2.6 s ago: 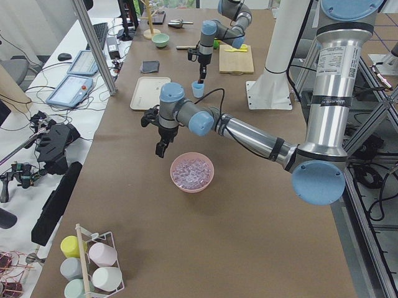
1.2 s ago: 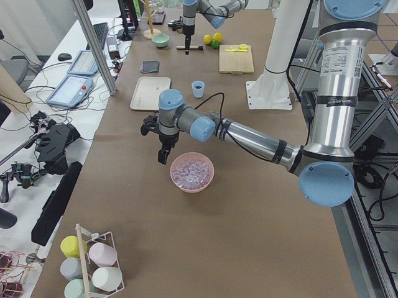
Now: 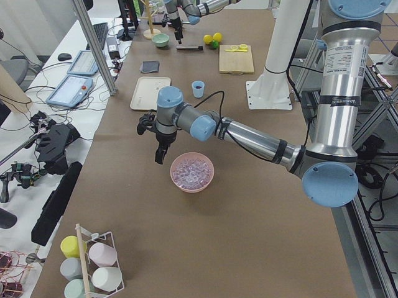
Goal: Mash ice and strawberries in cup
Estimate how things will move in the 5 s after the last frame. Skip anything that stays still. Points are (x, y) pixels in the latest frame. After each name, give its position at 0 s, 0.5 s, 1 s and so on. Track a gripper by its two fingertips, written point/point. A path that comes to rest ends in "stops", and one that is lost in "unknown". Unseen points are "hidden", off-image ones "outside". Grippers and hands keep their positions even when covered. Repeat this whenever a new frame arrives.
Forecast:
steel muddler with black tip: (189, 48) (189, 48) (187, 49) (185, 49) (184, 50) (189, 57) (195, 64) (194, 66) (191, 67) (191, 70) (191, 72)
robot's left gripper: (160, 163)/(167, 148) (160, 162)/(167, 146) (160, 161)/(167, 146) (160, 162)/(167, 146) (162, 166)/(169, 150) (162, 174)/(168, 157) (164, 177)/(170, 160) stops
robot's right gripper: (181, 44)/(182, 39) (183, 50)/(184, 46) (184, 51)/(184, 49) (177, 47)/(177, 46) (176, 49)/(176, 48) (183, 56)/(182, 55) (191, 63)/(189, 62) (189, 60)/(187, 59) (185, 65)/(184, 63) (187, 71)/(185, 70) (187, 69)/(185, 68)

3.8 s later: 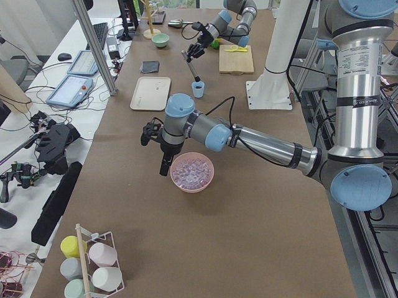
steel muddler with black tip: (191, 66) (191, 69) (191, 71) (192, 73) (192, 74) (192, 75) (191, 74) (187, 63) (182, 53) (182, 49) (185, 49)
robot's left gripper: (164, 175)/(170, 157) (164, 175)/(170, 157) (165, 176)/(171, 158) (166, 176)/(172, 158) (166, 176)/(172, 158) (166, 175)/(172, 157) (166, 175)/(172, 157) (166, 174)/(172, 156) (168, 175)/(173, 157) (167, 184)/(170, 165) (167, 187)/(170, 167)
robot's right gripper: (186, 62)/(184, 61) (186, 70)/(185, 68) (187, 71)/(185, 70) (187, 66)/(185, 64) (188, 66)/(186, 64) (188, 71)/(186, 70) (187, 72)/(185, 71) (183, 59)/(181, 57) (176, 52)/(174, 50) (174, 42)/(174, 40) (178, 48)/(178, 46)

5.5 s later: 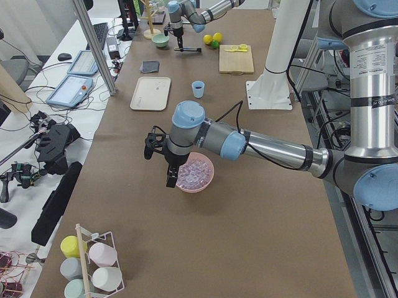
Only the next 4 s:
robot's left gripper: (169, 186)/(171, 165) (170, 184)/(173, 163) (170, 185)/(172, 164) (164, 192)/(168, 170) (161, 203)/(166, 179) (160, 205)/(163, 181) (167, 215)/(169, 191) (169, 217)/(171, 194) (169, 218)/(171, 194)
robot's right gripper: (182, 52)/(182, 50) (183, 50)/(183, 48) (179, 43)/(180, 38) (173, 23)/(174, 18) (177, 13)/(178, 9) (182, 7)/(182, 3) (183, 6)/(183, 1) stops

